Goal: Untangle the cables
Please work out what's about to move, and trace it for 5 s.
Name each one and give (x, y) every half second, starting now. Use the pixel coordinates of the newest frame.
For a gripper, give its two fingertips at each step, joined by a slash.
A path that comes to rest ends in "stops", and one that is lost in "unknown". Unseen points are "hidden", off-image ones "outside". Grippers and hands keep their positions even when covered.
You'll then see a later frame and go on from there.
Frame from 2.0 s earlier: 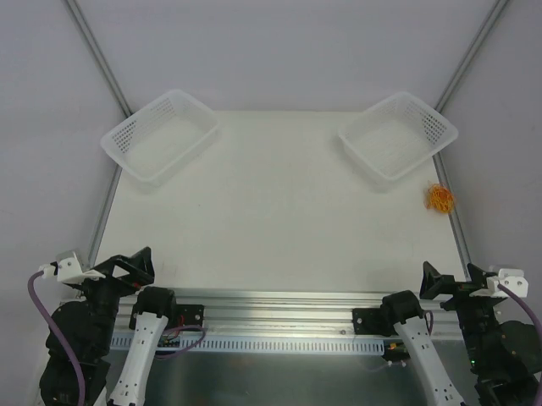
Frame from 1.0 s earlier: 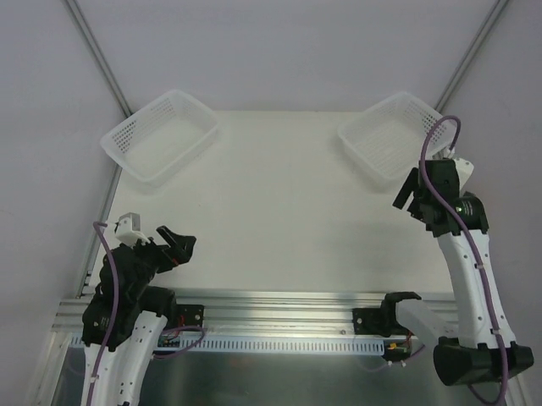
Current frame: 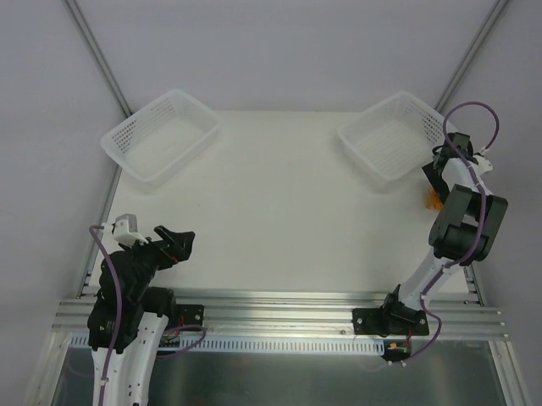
tangle of orange and yellow cables: (440, 199) (435, 206) (387, 223) (328, 238) (279, 250) (279, 250) (279, 250) (280, 251) (281, 253) (280, 252) (261, 231)
thin yellow cable: (440, 199) (435, 206) (388, 223) (329, 238) (280, 250) (280, 250) (280, 250) (281, 251) (283, 252) (283, 250) (296, 221)
thin yellow cable: (440, 199) (435, 206) (387, 223) (328, 238) (279, 250) (279, 250) (279, 250) (280, 251) (281, 253) (280, 252) (261, 231)
robot's left gripper: (167, 239)/(192, 232) (165, 239)/(191, 231) (166, 237)/(192, 230) (174, 237)/(199, 233) (198, 239)/(222, 231) (234, 241)/(259, 239) (252, 237)/(271, 236) (260, 247)/(274, 246) (269, 251)/(271, 251) (266, 250)/(266, 250) (239, 229)/(239, 228)
robot's right gripper: (432, 180)/(446, 203) (432, 200)/(432, 202) (399, 205)/(399, 205) (291, 242)/(293, 241) (276, 245)/(296, 232) (303, 244)/(320, 241) (282, 233)/(293, 233) (279, 233)/(286, 234) (278, 235)/(284, 236) (290, 231)/(290, 231) (341, 203)/(341, 203)

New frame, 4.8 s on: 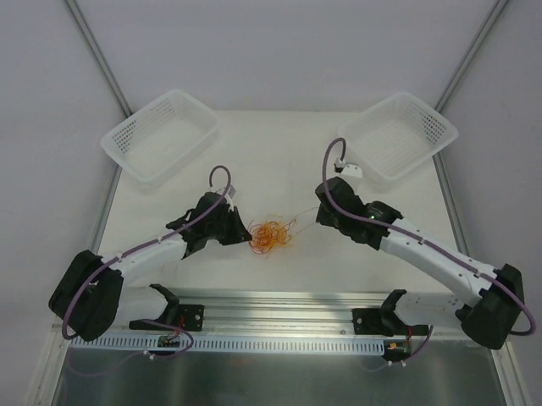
tangle of orange and yellow cables: (269, 236) (244, 222) (217, 223) (222, 226) (225, 227) (225, 227) (225, 227) (225, 227) (225, 227) (235, 226) (244, 228)
thin yellow cable: (286, 228) (317, 206) (384, 190) (372, 201) (363, 194) (388, 157) (389, 138) (379, 139) stops
thin yellow cable: (269, 236) (244, 220) (217, 221) (221, 224) (224, 225) (224, 225) (224, 225) (224, 225) (224, 225) (234, 225) (242, 228)
robot's left gripper: (250, 237)/(250, 237) (215, 222)/(216, 222) (187, 227)/(187, 227) (201, 225)/(203, 224) (198, 226)/(220, 222) (181, 227)/(208, 222) (180, 230)/(207, 224) (183, 236)/(210, 228) (198, 240)/(221, 232) (223, 235)/(230, 233) (236, 249)/(237, 249)
robot's right gripper: (322, 210)/(322, 210) (374, 193)/(374, 193) (406, 172)/(406, 172) (389, 181)/(389, 181) (371, 176)/(371, 176) (420, 96)/(420, 96) (390, 100)/(414, 107) (330, 147)/(358, 149) (280, 233)/(304, 228) (267, 238)/(289, 231) (263, 242)/(278, 236)

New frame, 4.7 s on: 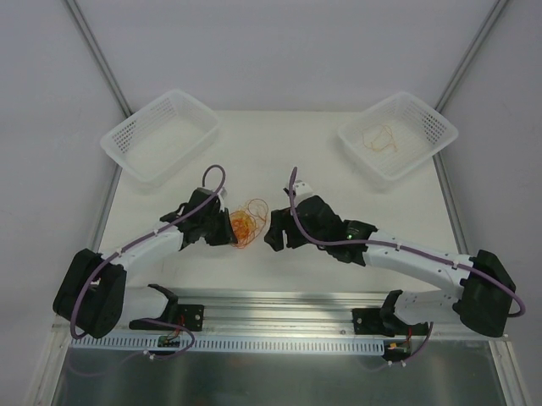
tangle of orange and yellow cables: (244, 225) (244, 231) (244, 238) (244, 240) (244, 240) (244, 240) (242, 240) (244, 239) (251, 239) (248, 234) (254, 235)
thin yellow cable: (242, 225) (243, 231) (243, 236) (243, 239) (243, 239) (243, 238) (242, 238) (245, 237) (251, 237) (249, 232) (256, 234)
robot's left gripper: (235, 241)/(237, 240) (237, 250)/(238, 249) (238, 252)/(239, 251) (237, 254)/(238, 254) (237, 254)/(238, 254) (236, 253)/(237, 253) (234, 252)/(235, 252) (227, 256)/(228, 256) (225, 254)/(226, 253) (205, 243)/(206, 242) (215, 233)/(216, 232)
robot's right gripper: (265, 238)/(285, 231) (257, 241)/(268, 235) (250, 241)/(260, 235) (253, 237)/(260, 232) (252, 237)/(257, 234) (252, 238)/(256, 236) (257, 242)/(257, 242) (272, 214)/(272, 214) (343, 180)/(343, 180) (396, 190)/(396, 190) (356, 222)/(364, 221)

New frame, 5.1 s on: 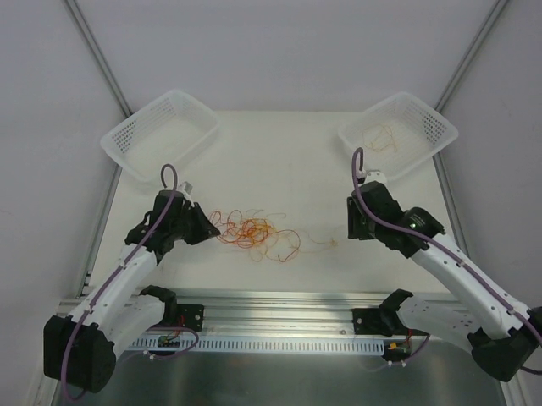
tangle of orange and yellow cables: (255, 235) (255, 237) (255, 239) (255, 240) (249, 236) (255, 232) (256, 231) (264, 239) (261, 246) stops
thin yellow cable: (257, 234) (257, 236) (257, 238) (257, 239) (252, 233) (260, 229) (264, 228) (268, 237) (265, 243) (262, 244) (261, 245)
robot's left gripper: (217, 232)/(219, 231) (219, 246)/(236, 241) (216, 248)/(233, 241) (222, 248)/(230, 244) (223, 250)/(224, 250) (218, 240)/(219, 240) (205, 234)/(206, 233) (232, 233)/(233, 233) (225, 239)/(240, 238) (224, 231)/(238, 236) (233, 246)/(235, 247)
robot's right gripper: (351, 226)/(364, 225) (286, 221)/(301, 219) (246, 223)/(259, 221) (256, 227)/(259, 226) (268, 210)/(268, 210) (348, 181)/(348, 181) (364, 213)/(364, 213) (327, 225)/(347, 222) (284, 233)/(301, 225) (280, 239)/(300, 230) (273, 245)/(296, 235)

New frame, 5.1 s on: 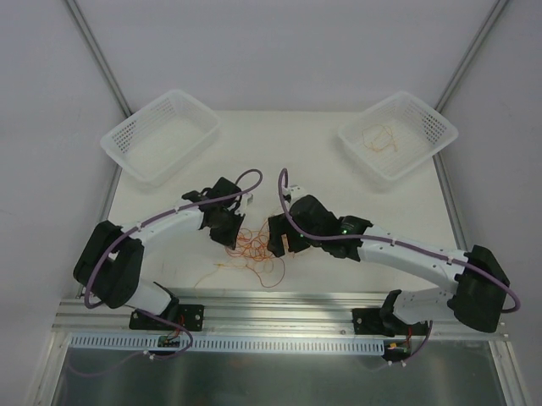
tangle of orange and yellow cables: (258, 248) (261, 243) (311, 223) (332, 233) (350, 242) stops
thin yellow cable: (261, 245) (254, 237) (238, 179) (228, 178) (232, 186) (256, 233) (254, 235) (262, 225) (326, 170) (376, 132) (391, 136)
robot's left gripper: (234, 247)/(235, 247) (244, 217)/(245, 217) (188, 171)/(189, 171) (142, 158)/(143, 158) (193, 181)/(193, 180) (232, 208)/(233, 208) (233, 212)/(234, 213) (230, 208)/(233, 211) (208, 207)/(233, 219) (207, 240)/(232, 245) (210, 241)/(235, 243)
robot's right gripper: (269, 246)/(291, 238) (278, 248)/(281, 247) (332, 231)/(332, 231) (354, 219)/(354, 219) (317, 224)/(342, 220) (269, 221)/(288, 207) (246, 222)/(260, 208) (254, 211)/(254, 211) (312, 153)/(312, 153) (396, 99)/(396, 99) (402, 117)/(405, 119)

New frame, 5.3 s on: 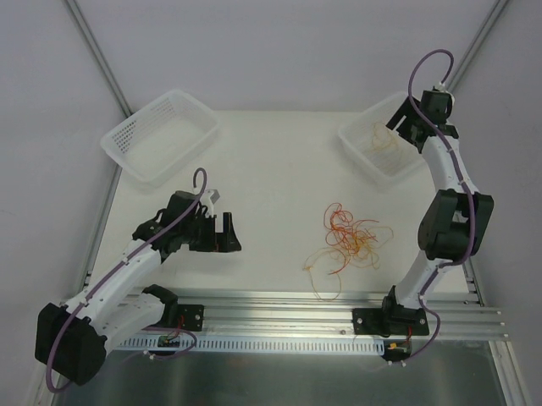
tangle of orange and yellow cables: (350, 242) (350, 242) (350, 242) (349, 242) (347, 241) (344, 240) (335, 239) (311, 239) (284, 238) (282, 240) (288, 241)
robot's left gripper: (216, 246)/(240, 247) (239, 241)/(261, 245) (294, 250)/(309, 260) (306, 259)/(307, 260) (307, 244)/(308, 244) (302, 246)/(303, 246) (284, 239)/(285, 239) (250, 235)/(251, 235) (246, 223)/(246, 223) (243, 227)/(244, 228) (210, 215)/(211, 215)
robot's right gripper: (391, 125)/(411, 138) (352, 195)/(372, 205) (351, 236)/(370, 246) (337, 248)/(354, 253) (309, 257)/(319, 256) (298, 255)/(305, 254) (305, 250)/(305, 250) (330, 233)/(330, 233) (304, 237)/(325, 236) (269, 219)/(292, 222) (298, 233)/(299, 233)

